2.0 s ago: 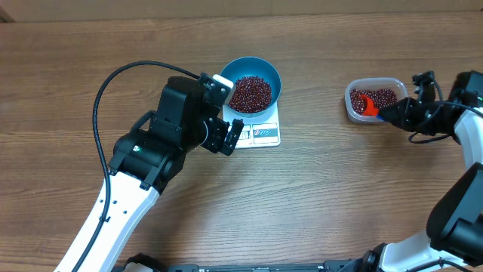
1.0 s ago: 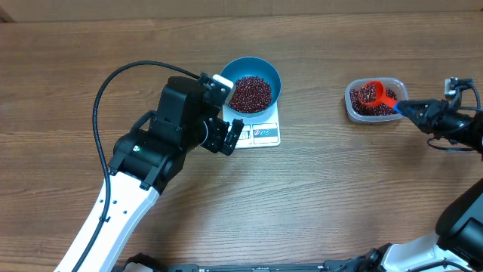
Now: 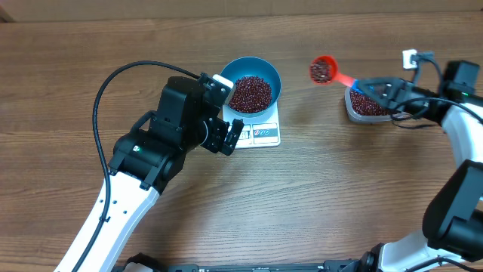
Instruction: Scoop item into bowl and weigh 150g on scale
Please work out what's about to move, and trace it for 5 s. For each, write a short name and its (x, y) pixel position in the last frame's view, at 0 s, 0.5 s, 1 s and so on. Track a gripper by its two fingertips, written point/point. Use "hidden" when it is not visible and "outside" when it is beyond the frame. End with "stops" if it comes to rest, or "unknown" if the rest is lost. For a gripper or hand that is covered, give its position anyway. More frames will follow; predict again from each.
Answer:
red scoop with blue handle: (329, 73) (283, 66) (263, 66) (261, 65) (262, 65) (262, 64) (262, 66) (271, 61) (311, 52) hidden (368, 103)
robot's right gripper: (355, 83)/(355, 83) (311, 72)/(311, 72) (282, 74)/(282, 74) (283, 73)/(283, 73) (284, 73)/(284, 73) (284, 72)/(284, 72) (284, 74)/(284, 74) (284, 74)/(284, 74) (329, 66)/(329, 66) (384, 90)/(384, 90) (378, 103)/(378, 103)

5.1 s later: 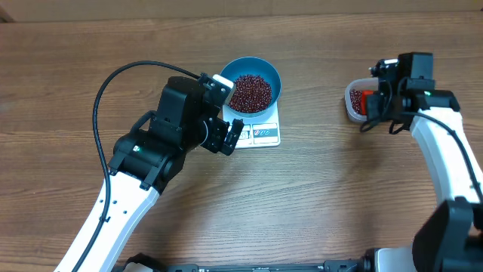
red scoop with blue handle: (368, 103) (372, 102) (377, 98) (375, 96) (365, 87) (336, 74) (302, 65) (274, 72) stops
robot's right gripper: (372, 107)/(372, 107) (370, 108)/(370, 108) (383, 101)/(383, 101) (384, 99)/(384, 99) (376, 96)/(376, 96) (366, 79)/(366, 79) (316, 75)/(316, 75) (295, 80)/(295, 80) stops

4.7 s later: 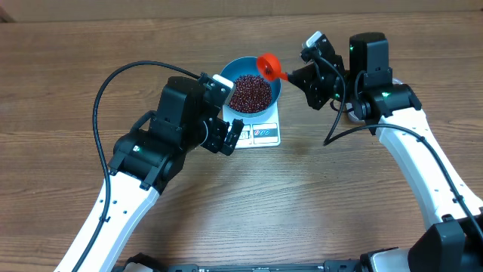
red scoop with blue handle: (272, 69) (272, 69) (272, 70) (273, 70) (274, 69) (276, 70) (271, 72) (277, 70) (337, 64) (378, 63) (374, 70)
robot's right gripper: (292, 77)/(292, 77) (291, 79)/(291, 79) (290, 78)/(290, 78) (290, 77)/(290, 77) (291, 76)/(291, 76) (291, 78)/(291, 78) (287, 79)/(287, 79) (294, 76)/(294, 76) (357, 65)/(358, 65) (398, 76)/(398, 76) (391, 81)/(391, 81)

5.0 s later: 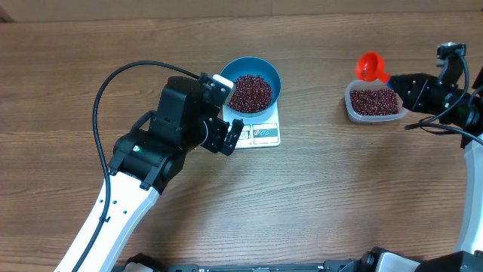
red scoop with blue handle: (374, 70) (299, 77) (274, 79) (271, 79) (269, 79) (266, 79) (337, 67) (392, 75) (395, 85) (392, 86) (391, 94)
robot's right gripper: (391, 81)/(391, 81) (317, 84)/(317, 84) (289, 85)/(289, 85) (290, 88)/(290, 88) (282, 88)/(282, 88) (291, 82)/(291, 82) (353, 68)/(353, 68) (410, 84)/(410, 84) (411, 91)/(412, 92) (405, 91)/(409, 93) (405, 100)/(405, 101)

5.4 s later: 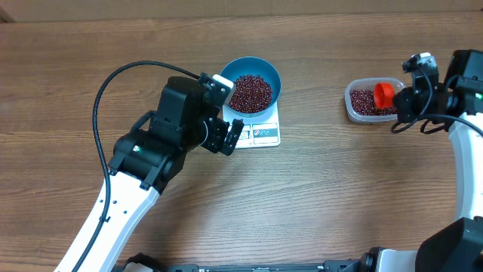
red scoop with blue handle: (386, 96) (380, 96) (375, 97) (370, 99) (366, 103) (367, 107) (369, 110) stops
robot's left gripper: (203, 104)/(240, 123) (203, 104)/(240, 123) (203, 104)/(240, 123) (203, 104)/(240, 123) (203, 104)/(240, 123) (203, 104)/(240, 123) (203, 104)/(240, 123) (203, 104)/(240, 123) (203, 104)/(240, 123) (201, 106)/(238, 126) (168, 143)/(205, 157)
robot's right gripper: (395, 100)/(395, 100) (384, 95)/(384, 95) (381, 93)/(381, 93) (372, 97)/(380, 102) (365, 101)/(399, 118) (379, 114)/(417, 128) (359, 109)/(396, 106) stops

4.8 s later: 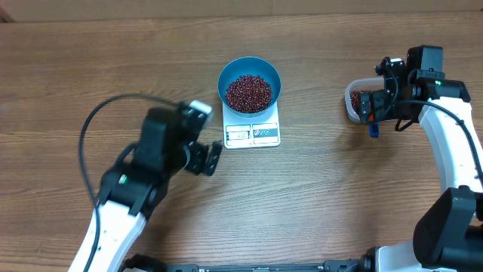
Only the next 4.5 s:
robot's left gripper: (183, 128)/(219, 144) (153, 148)/(193, 160) (133, 147)/(178, 156) (127, 157)/(169, 160) stops
robot's right gripper: (357, 110)/(393, 104) (357, 110)/(393, 104) (357, 110)/(393, 104) (357, 110)/(393, 104) (357, 110)/(393, 104) (357, 110)/(393, 104) (357, 110)/(393, 104) (358, 106)/(394, 100) (360, 65)/(401, 52) (346, 107)/(388, 92)

